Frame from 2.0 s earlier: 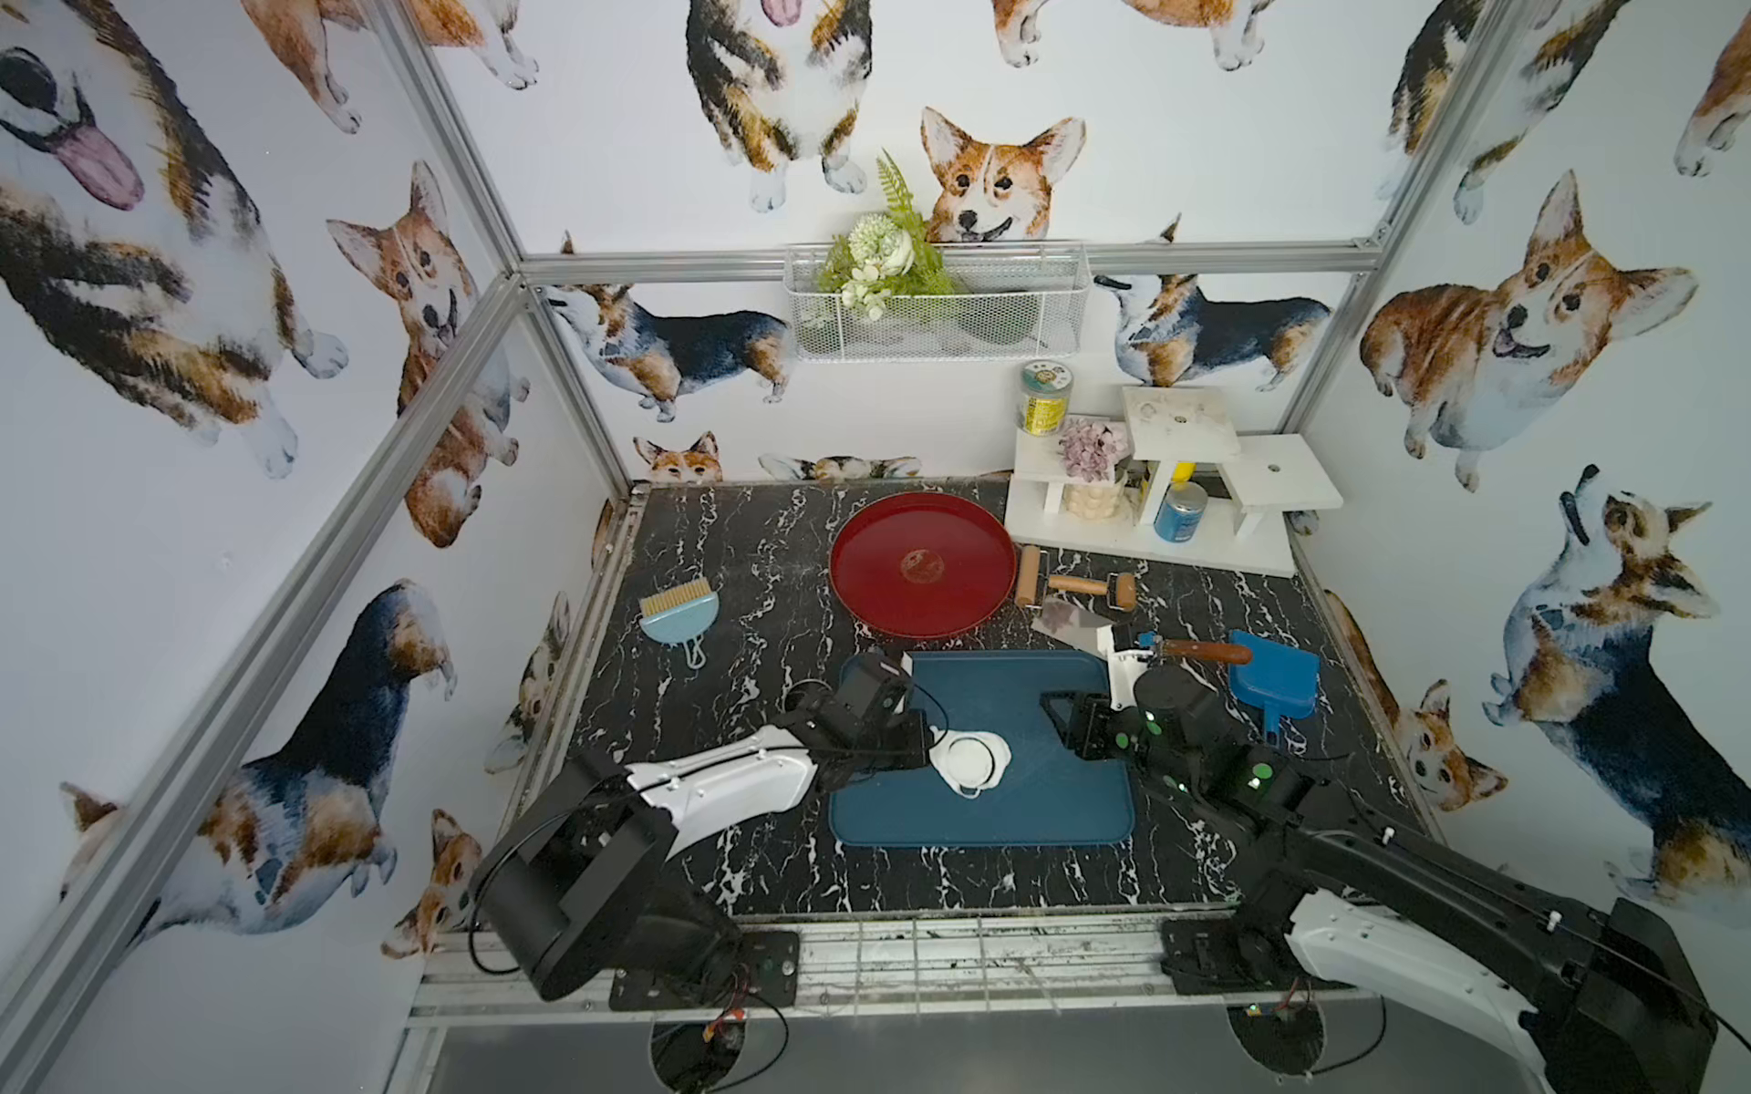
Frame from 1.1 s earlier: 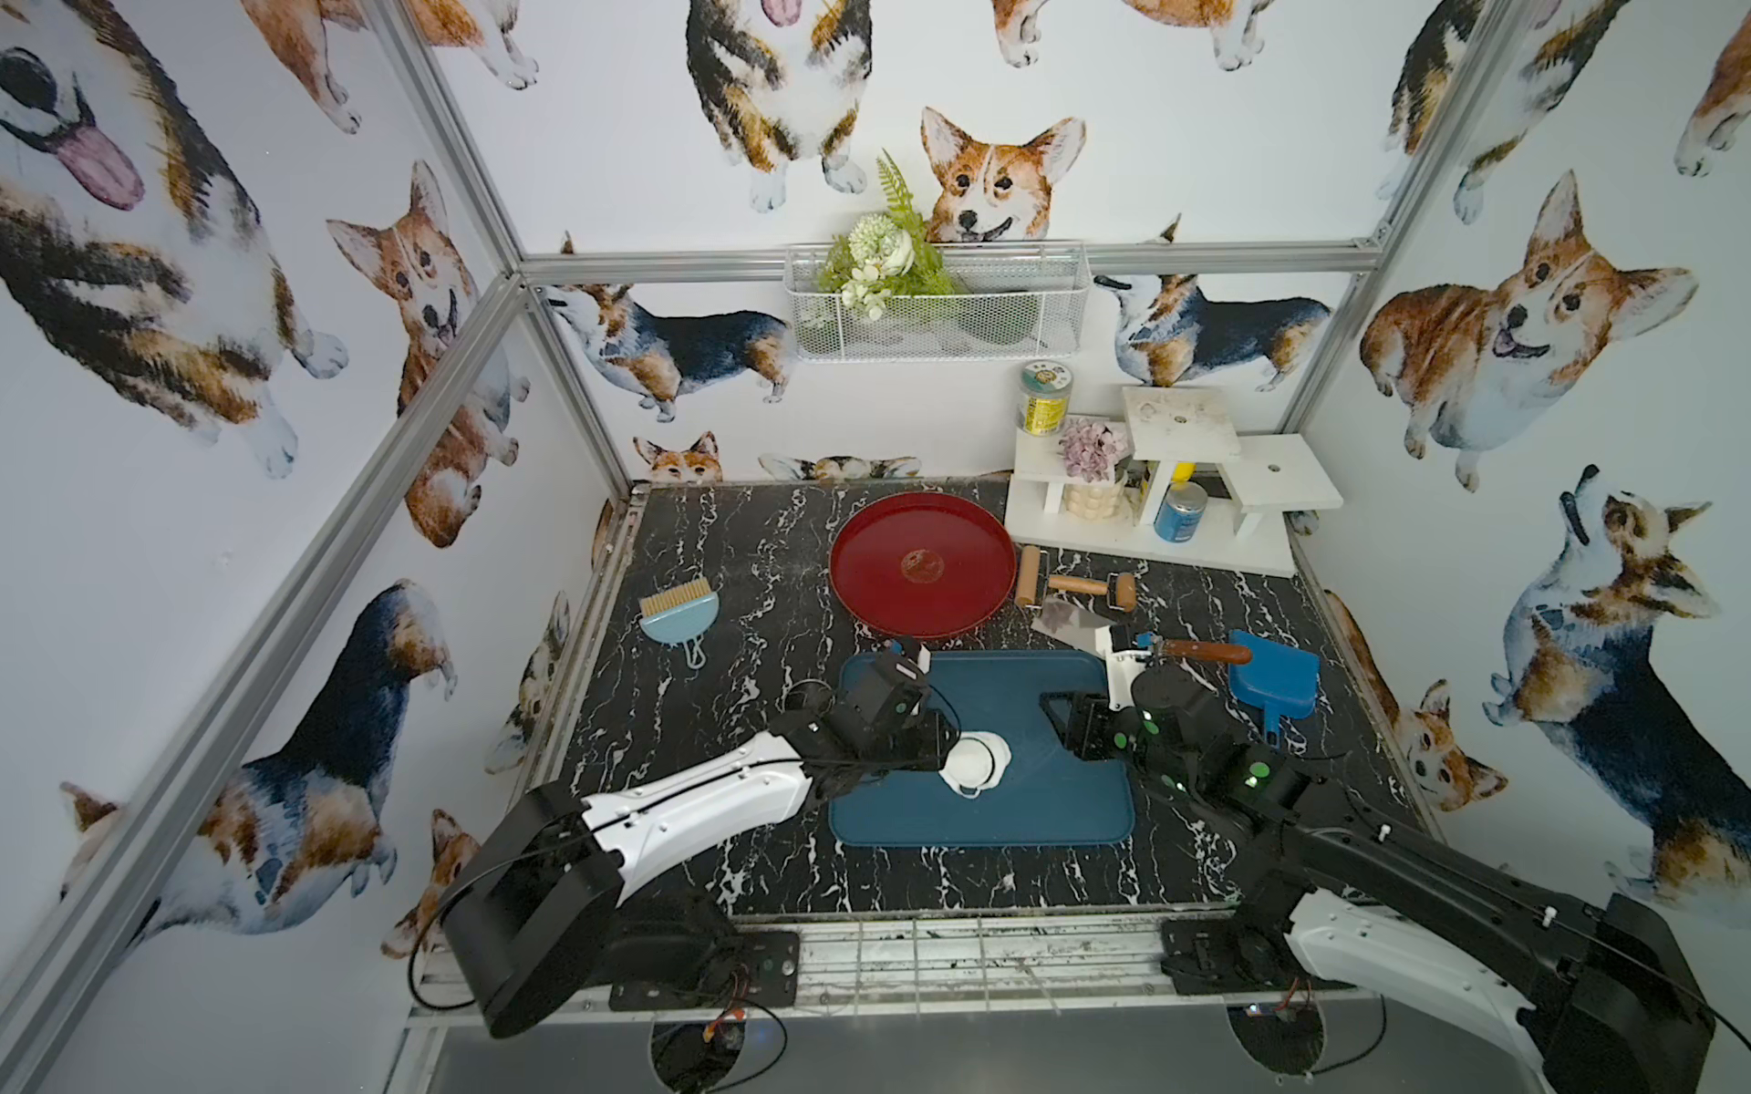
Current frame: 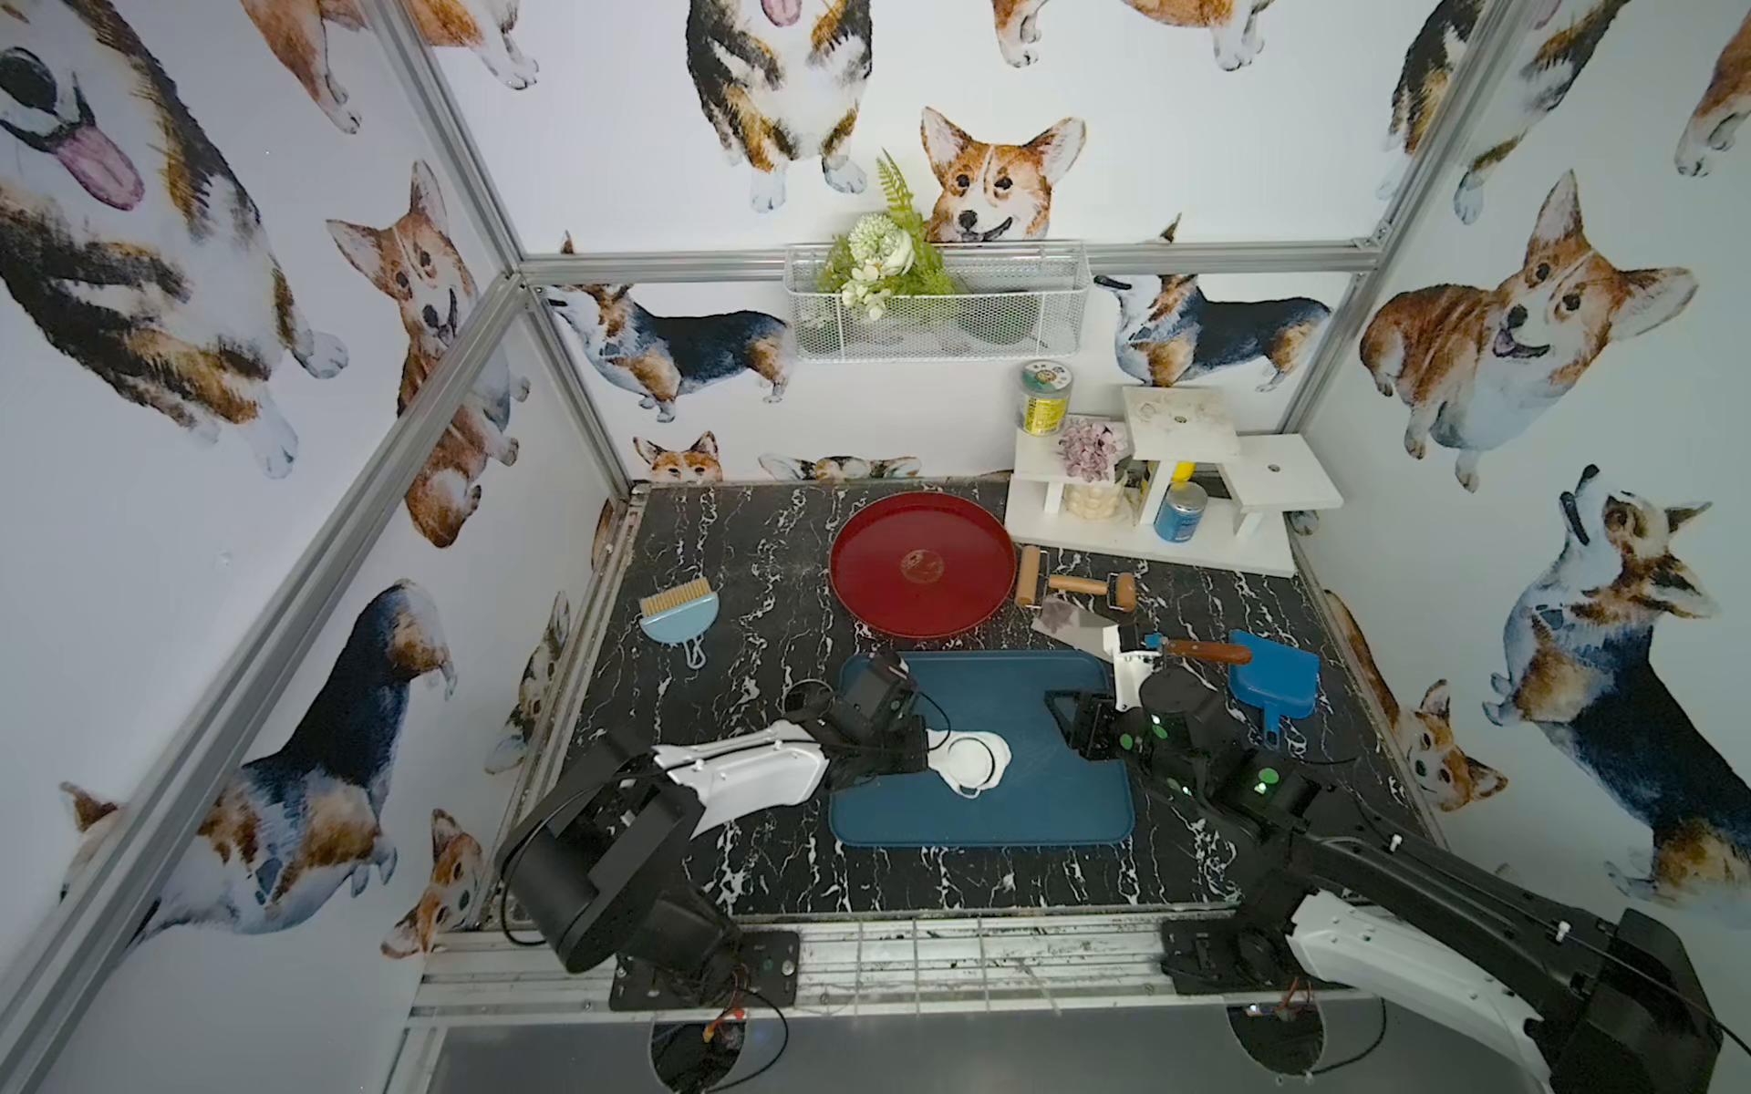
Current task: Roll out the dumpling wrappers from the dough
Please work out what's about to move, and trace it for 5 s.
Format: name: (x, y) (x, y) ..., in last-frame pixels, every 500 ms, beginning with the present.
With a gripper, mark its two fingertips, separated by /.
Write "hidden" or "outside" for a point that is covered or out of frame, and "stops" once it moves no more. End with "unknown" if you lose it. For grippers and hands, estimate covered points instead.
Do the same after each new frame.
robot's left gripper: (916, 748)/(929, 747) (919, 746)/(926, 745) (931, 741)/(936, 740) (939, 739)/(944, 739) (944, 737)/(948, 737) (953, 725)/(958, 725) (958, 728)/(963, 729) (956, 727)/(961, 727) (947, 725)/(952, 726) (940, 726)/(945, 726) (913, 725)/(916, 725)
robot's right gripper: (1047, 696)/(1073, 696) (1047, 696)/(1073, 696) (1046, 697)/(1072, 697) (1045, 698)/(1072, 698) (1046, 697)/(1072, 697) (1046, 699)/(1072, 699) (1037, 709)/(1063, 708) (1002, 730)/(1027, 727) stops

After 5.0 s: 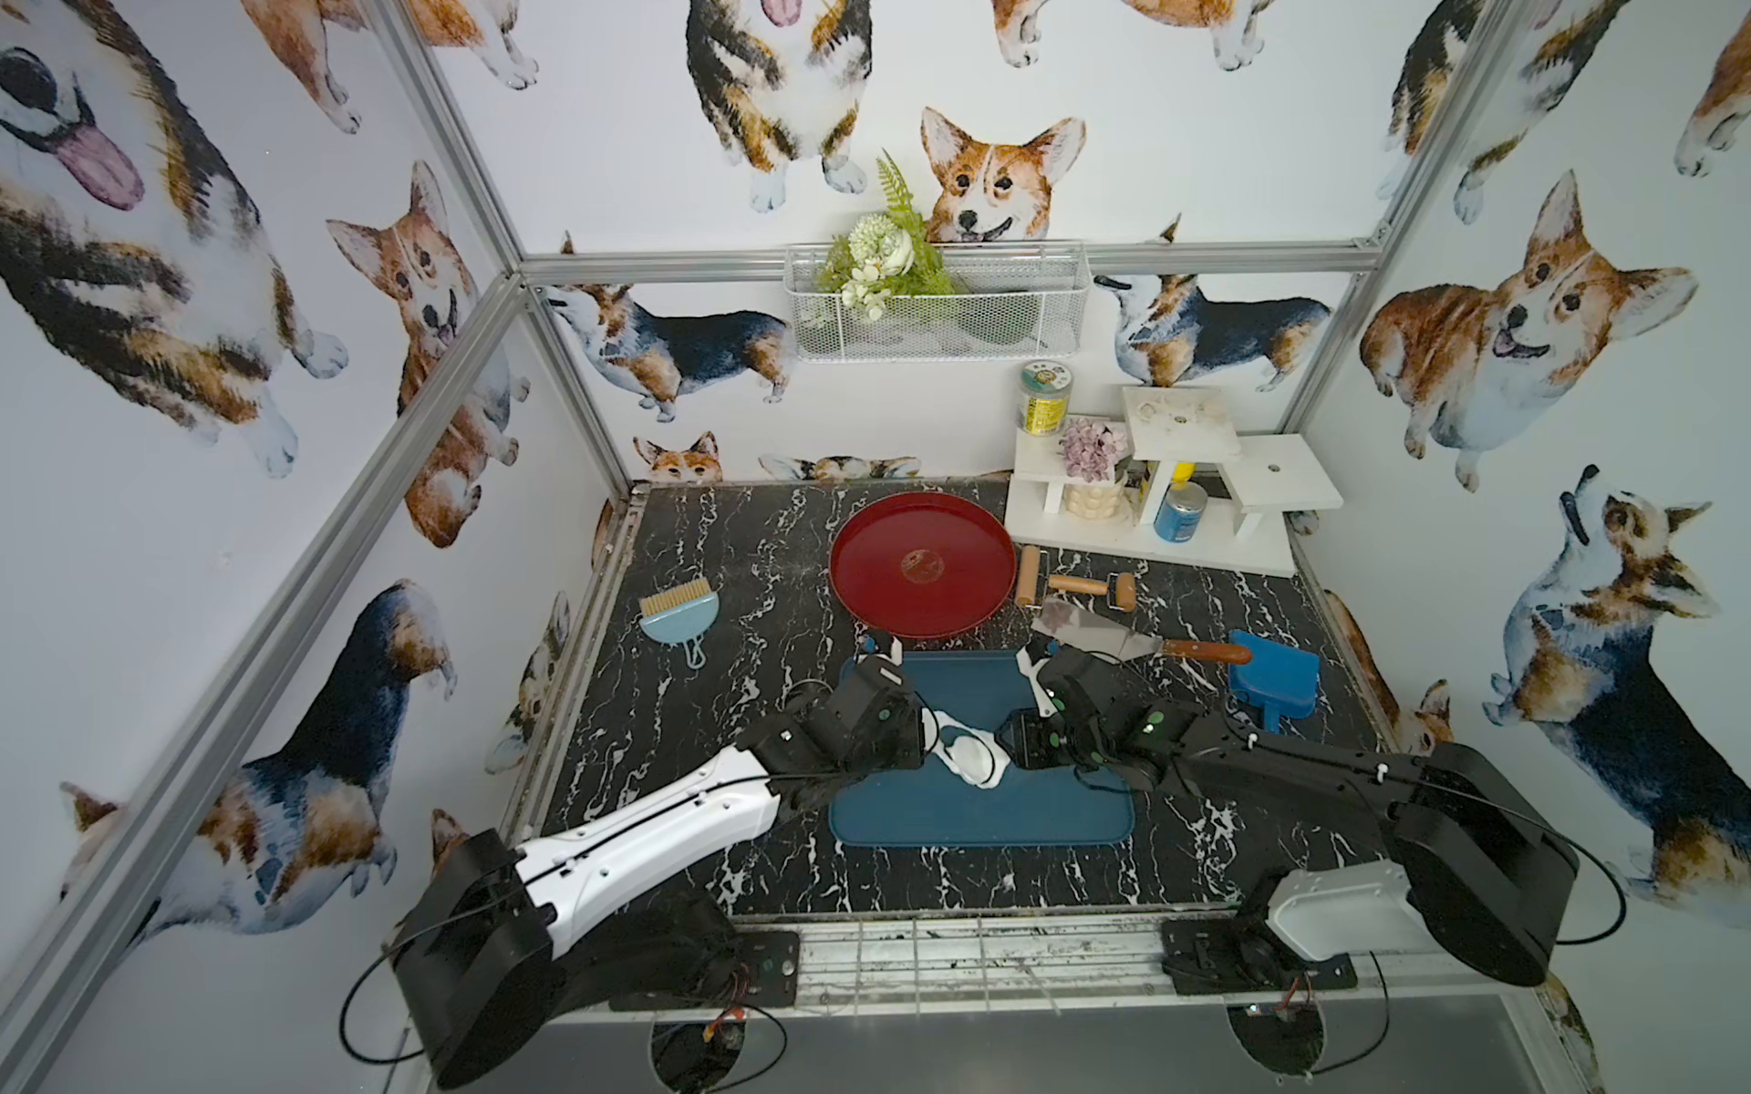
white dough trimming: (960, 747) (955, 752) (963, 749) (977, 752) (1002, 754) (1019, 748) (1030, 737) (1039, 732) stops
robot's left gripper: (913, 725)/(916, 725) (906, 737)/(910, 737) (927, 735)/(929, 735) (969, 735)/(971, 736) (1034, 740)/(1035, 740) (1065, 734)/(1067, 735) (1053, 713)/(1059, 715) (1043, 696)/(1067, 703) (1018, 690)/(1049, 697) stops
robot's right gripper: (997, 736)/(1021, 734) (997, 737)/(1021, 734) (1003, 724)/(1028, 721) (1030, 696)/(1055, 697) (1076, 659)/(1102, 664) (1104, 654)/(1130, 660) (1111, 661)/(1137, 668) (1114, 666)/(1140, 672) (1092, 683)/(1116, 689) (1047, 705)/(1065, 708) (1045, 709)/(1060, 712)

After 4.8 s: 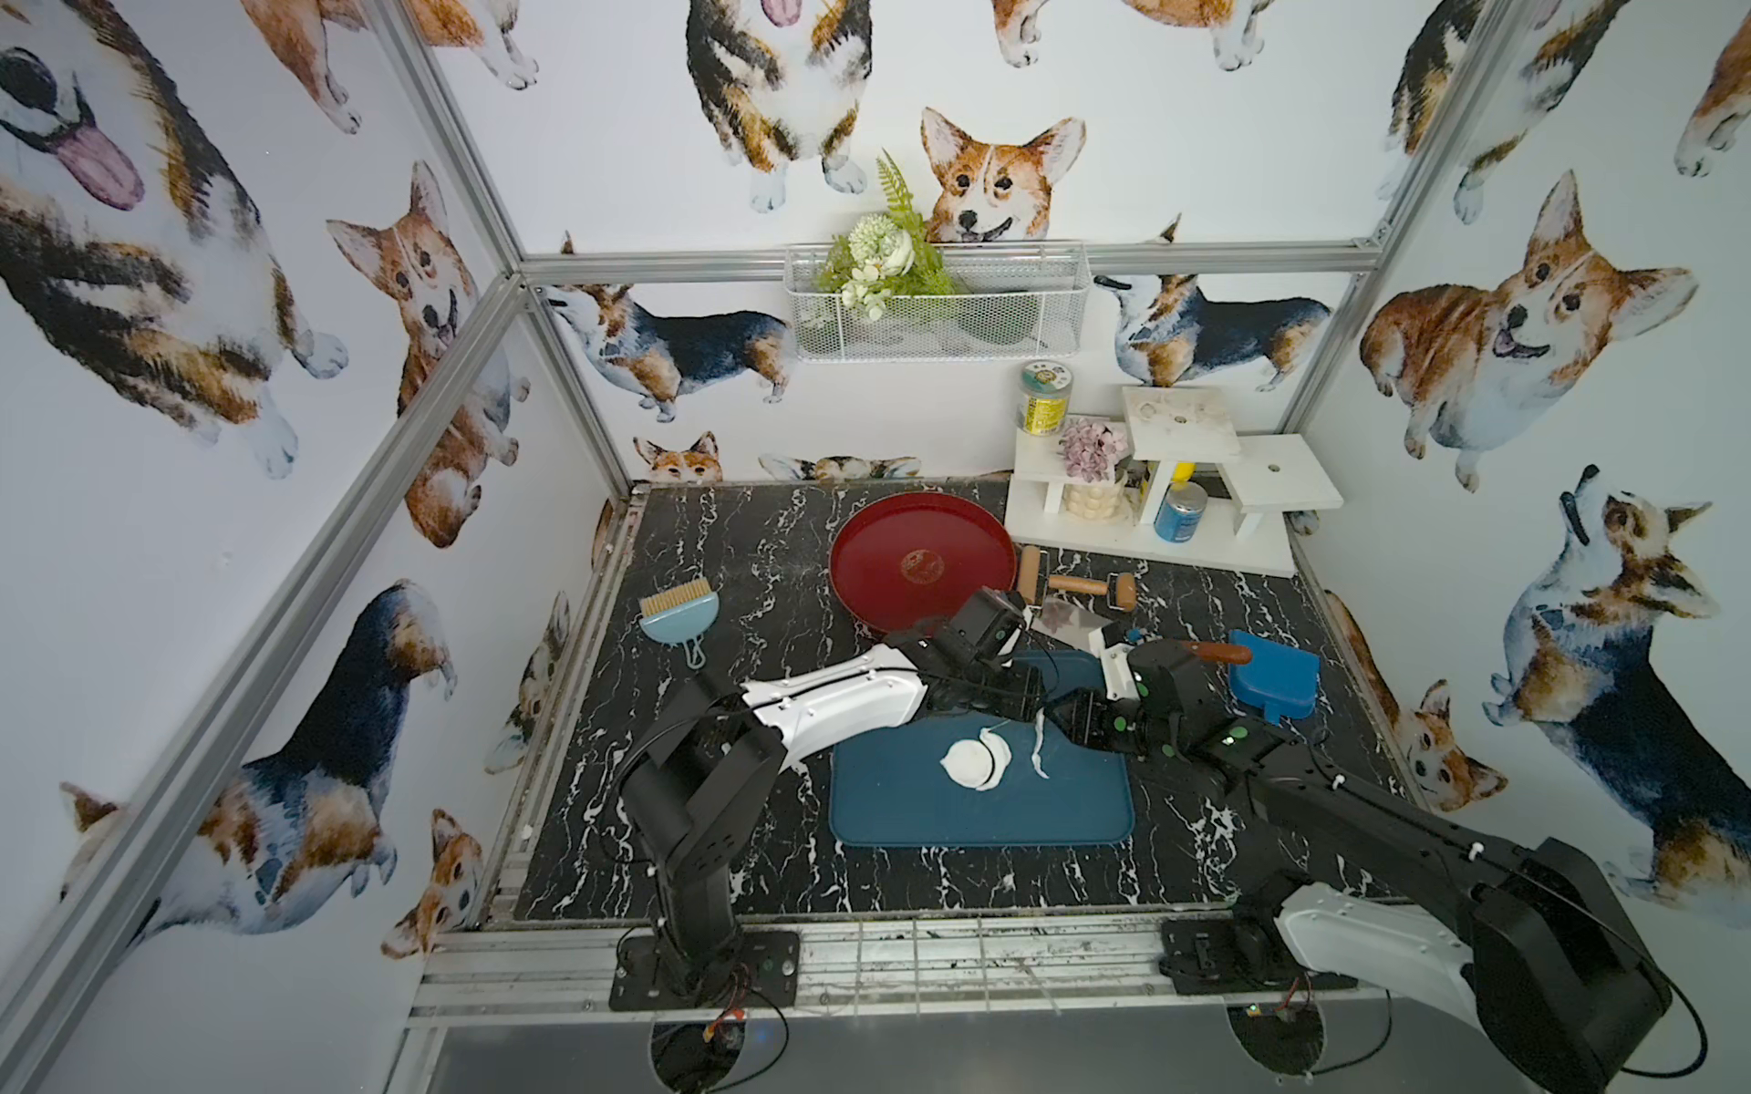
robot's right gripper: (1046, 709)/(1061, 712) (1041, 712)/(1056, 715) (1048, 702)/(1064, 707) (1060, 695)/(1076, 699) (1052, 697)/(1067, 701) (1065, 706)/(1081, 710) (1078, 689)/(1098, 693) (1060, 701)/(1079, 704) (1058, 694)/(1077, 698) (1076, 699)/(1097, 702) (1049, 694)/(1069, 690)

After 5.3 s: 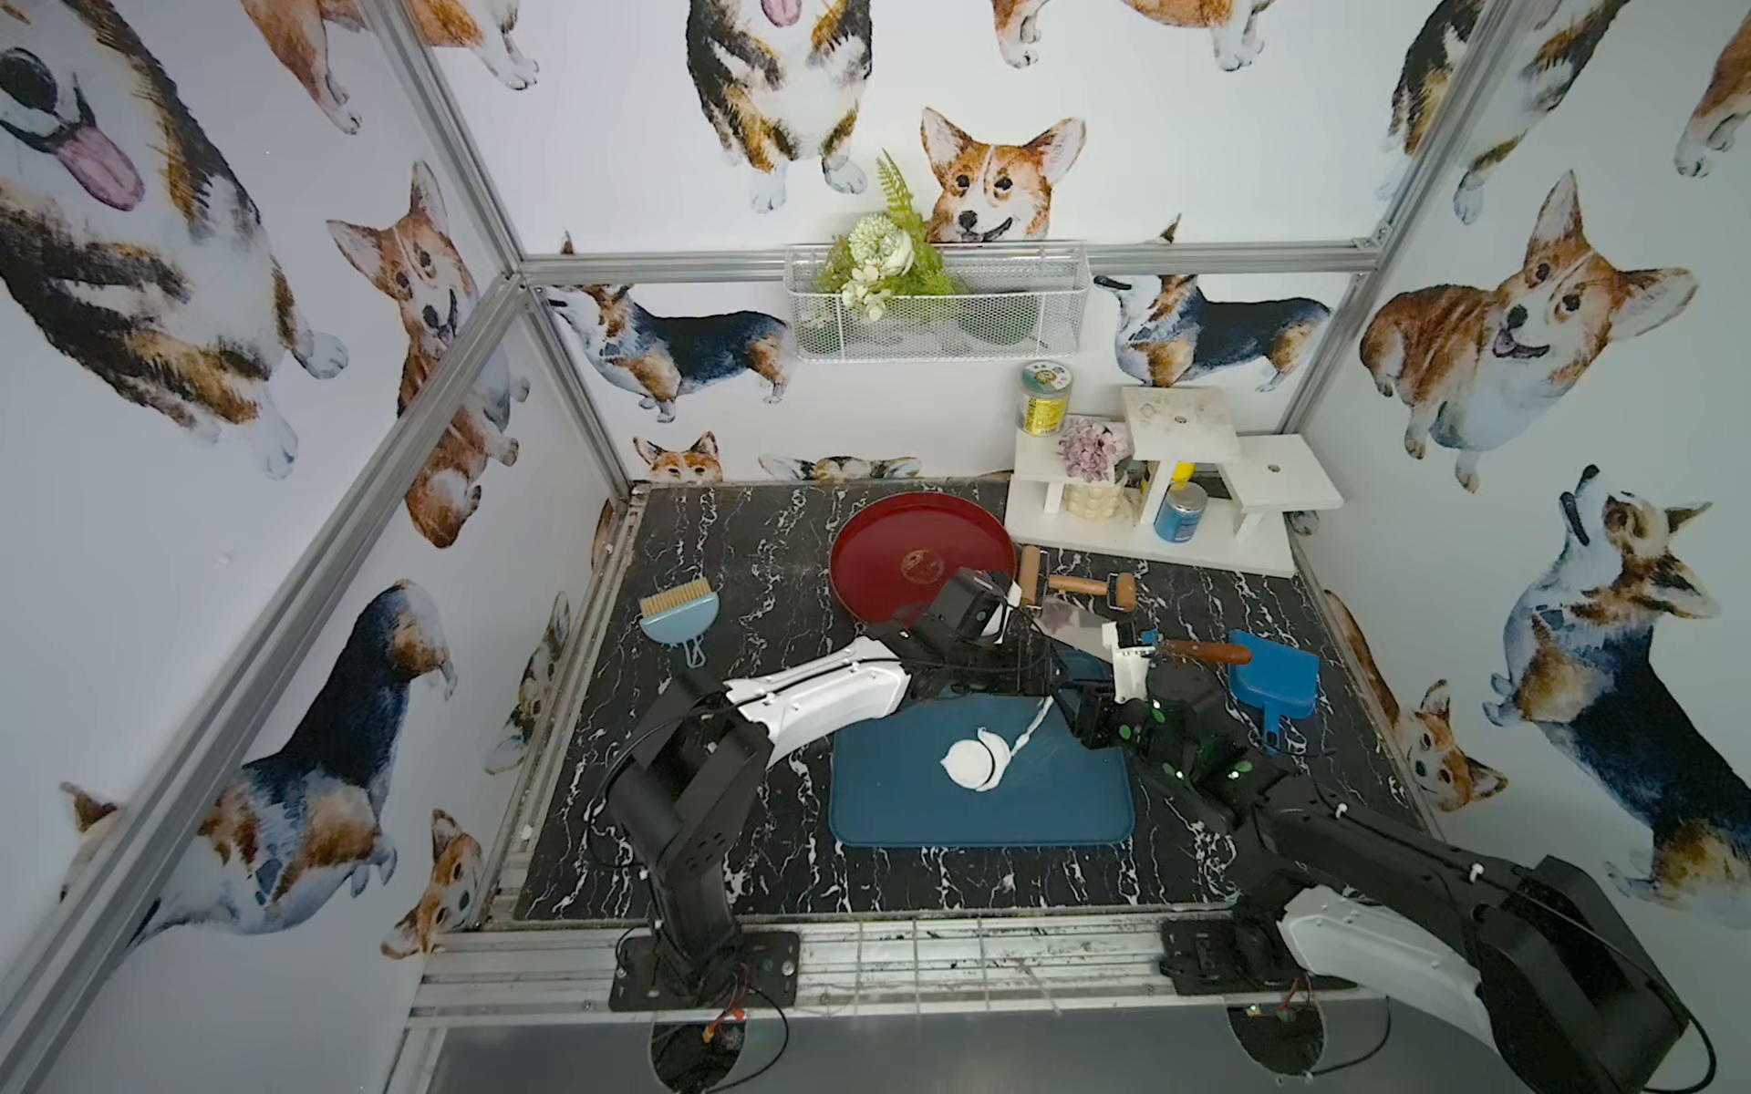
white dough trimming: (1040, 719) (1054, 732) (1068, 745) (1075, 753) (1073, 757) stops
robot's left gripper: (1008, 676)/(1066, 675) (1005, 671)/(1063, 670) (980, 661)/(1040, 661) (915, 670)/(979, 671) (858, 694)/(923, 689) (844, 701)/(908, 694) stops
robot's right gripper: (1053, 685)/(1074, 683) (1064, 695)/(1085, 696) (1053, 677)/(1075, 678) (1000, 720)/(1021, 716) (966, 730)/(988, 725) (974, 731)/(988, 728) (983, 729)/(986, 728) (999, 731)/(1000, 731) (1019, 742)/(1020, 742) (1036, 755)/(1038, 755) (1055, 739)/(1058, 739)

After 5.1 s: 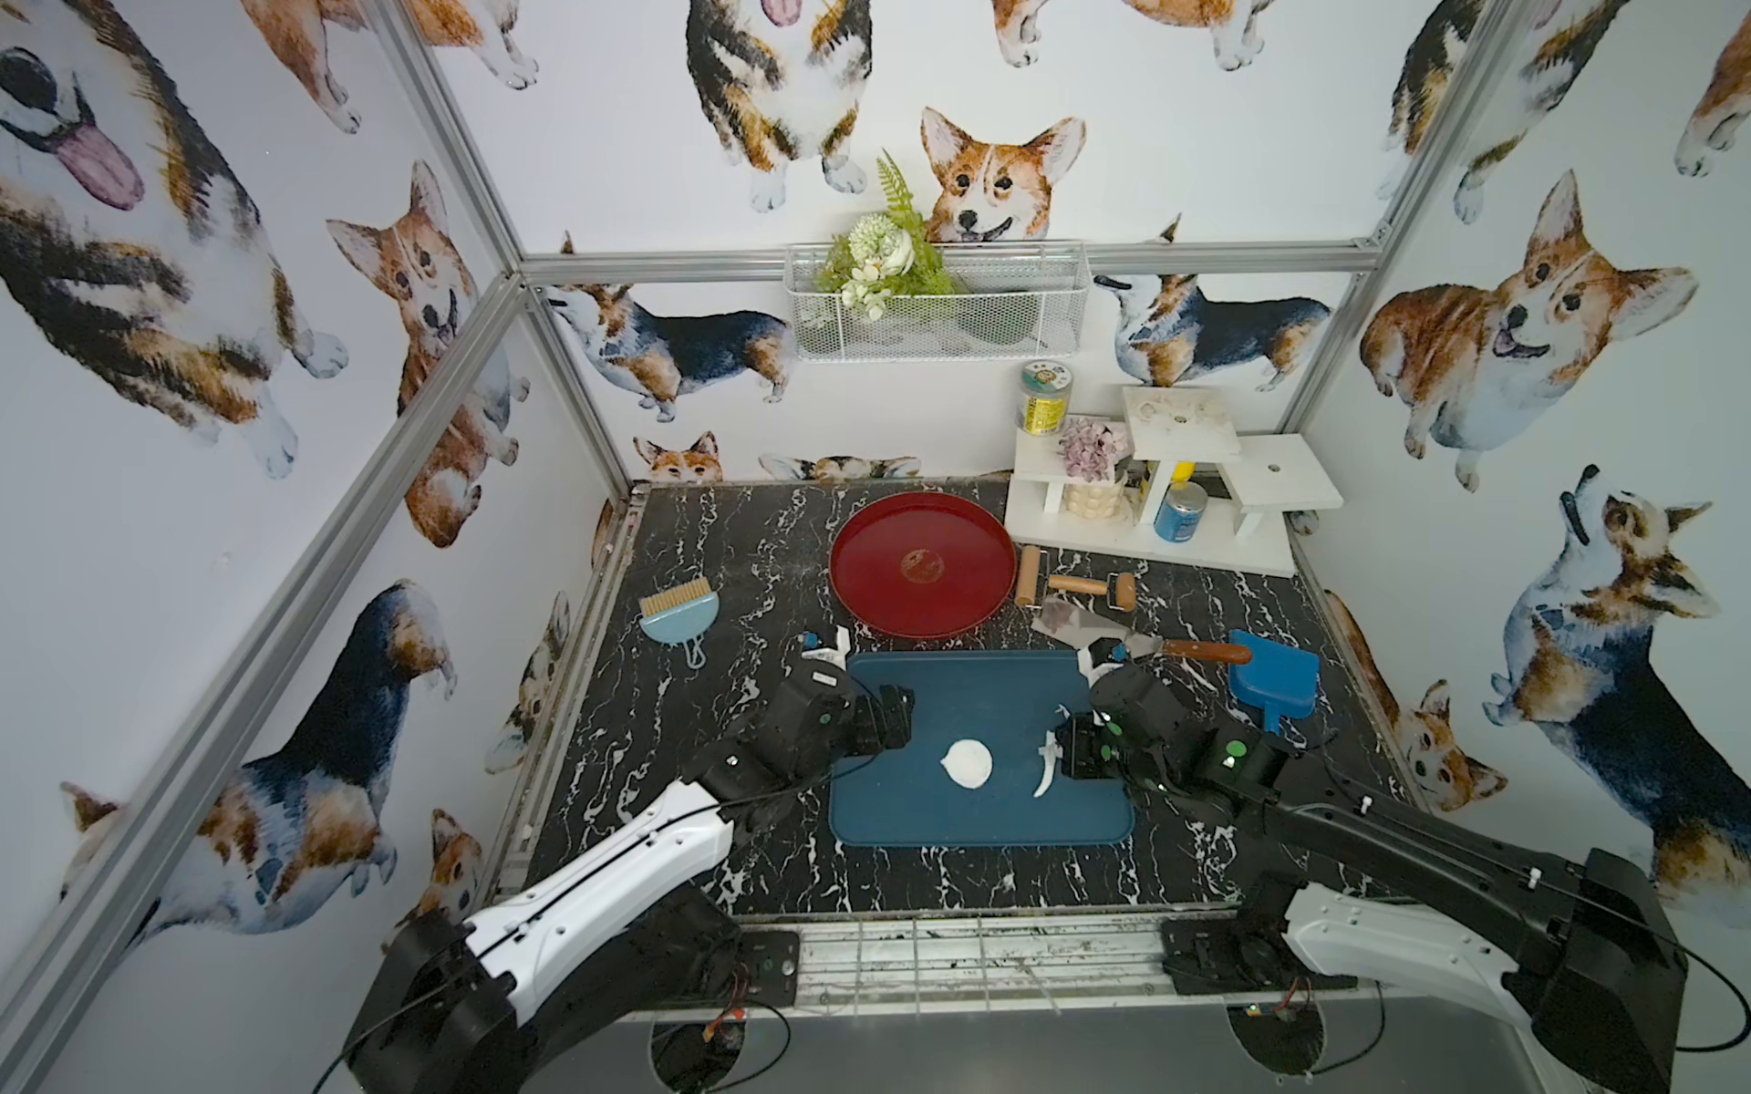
robot's left gripper: (849, 704)/(911, 695) (849, 704)/(912, 695) (850, 703)/(913, 694) (879, 699)/(940, 696) (891, 700)/(952, 698) (890, 698)/(951, 697) (877, 685)/(939, 683) (867, 686)/(930, 683) stops
robot's right gripper: (1059, 731)/(1061, 731) (1071, 724)/(1078, 724) (1065, 714)/(1091, 716) (1062, 696)/(1083, 701) (1048, 697)/(1071, 703) (1052, 663)/(1080, 671) (1121, 640)/(1152, 656) (1171, 673)/(1199, 701) (1193, 649)/(1215, 677) (1186, 631)/(1200, 651) (1183, 630)/(1190, 639)

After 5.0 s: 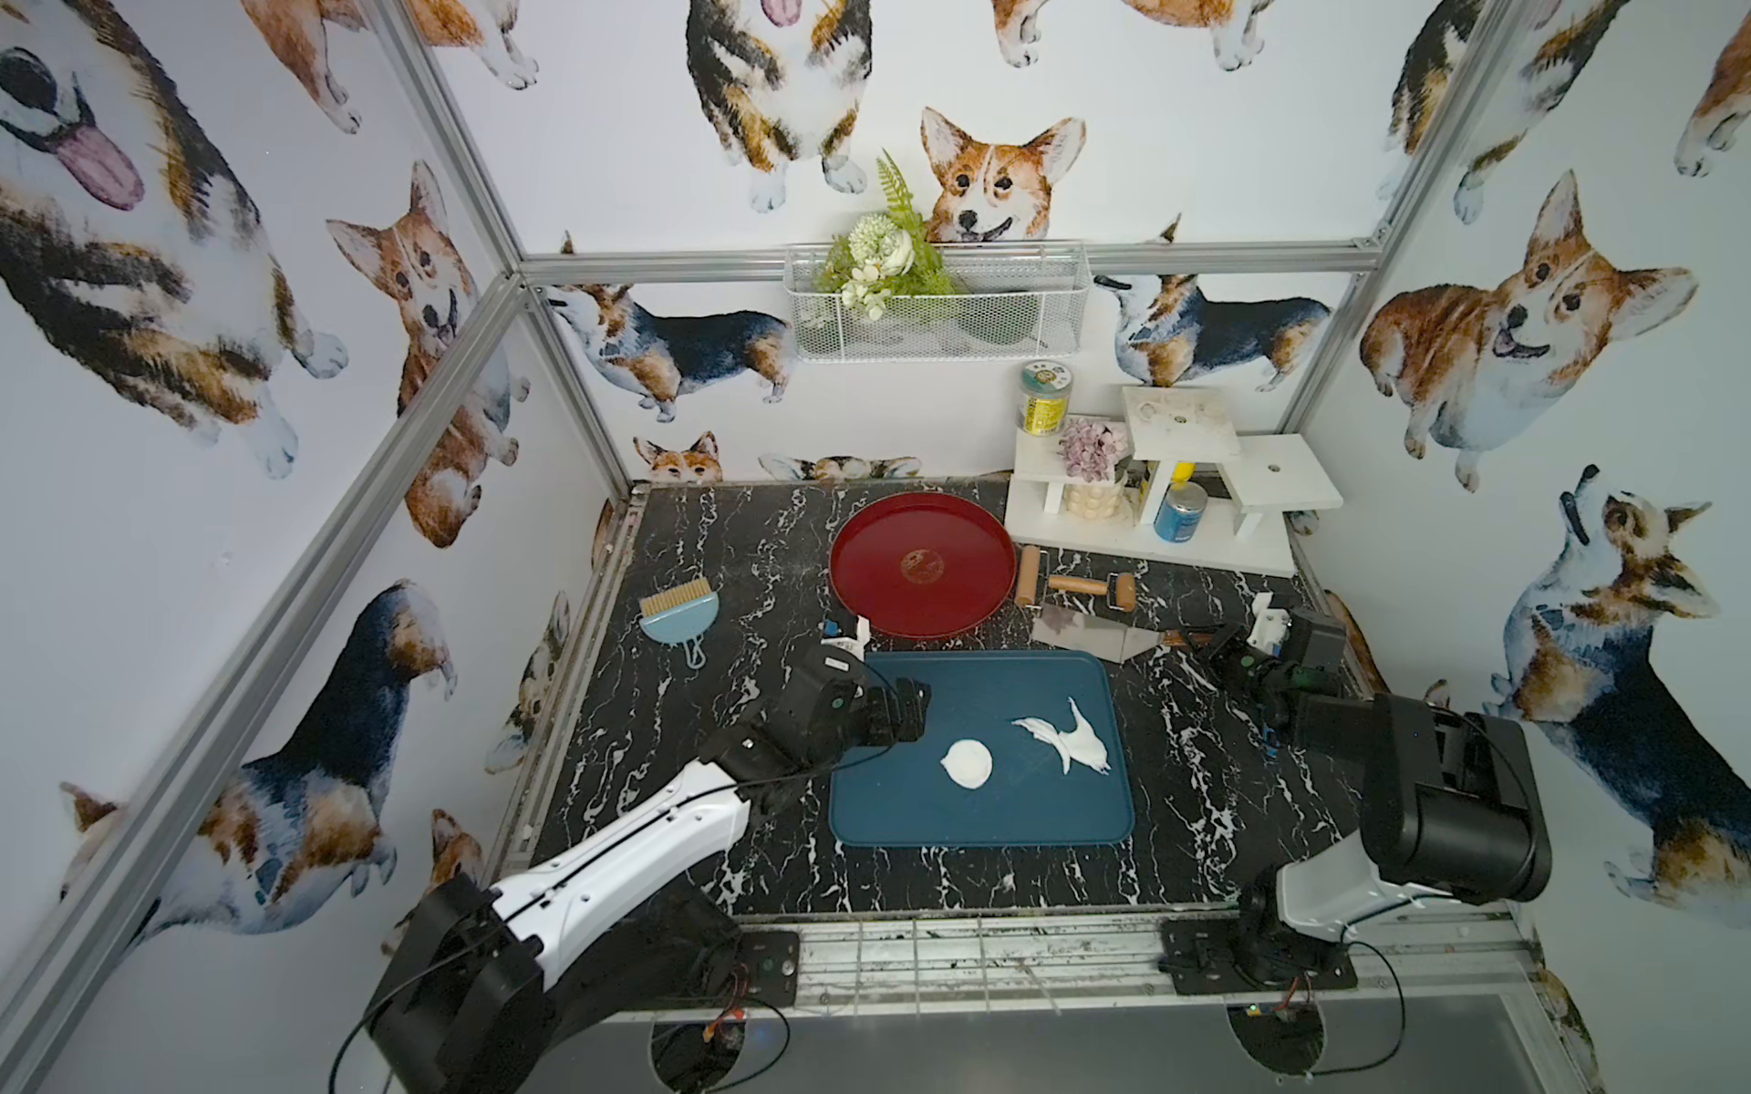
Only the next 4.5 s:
metal spatula with wooden handle: (1122, 637) (1141, 621) (1157, 596) (1076, 648) (1067, 699) (1074, 717) (1067, 728) (1064, 730) (1071, 719) (1078, 708)
robot's left gripper: (866, 694)/(928, 690) (866, 696)/(928, 692) (856, 692)/(919, 686) (831, 710)/(896, 699) (816, 762)/(881, 749) (835, 771)/(897, 758) stops
robot's right gripper: (1183, 630)/(1190, 639) (1204, 608)/(1209, 614) (1220, 588)/(1225, 592) (1132, 615)/(1139, 616) (1127, 665)/(1135, 666) (1126, 681)/(1134, 682) (1120, 689)/(1128, 690) (1121, 691)/(1129, 693) (1117, 681)/(1124, 683) (1132, 678)/(1141, 679)

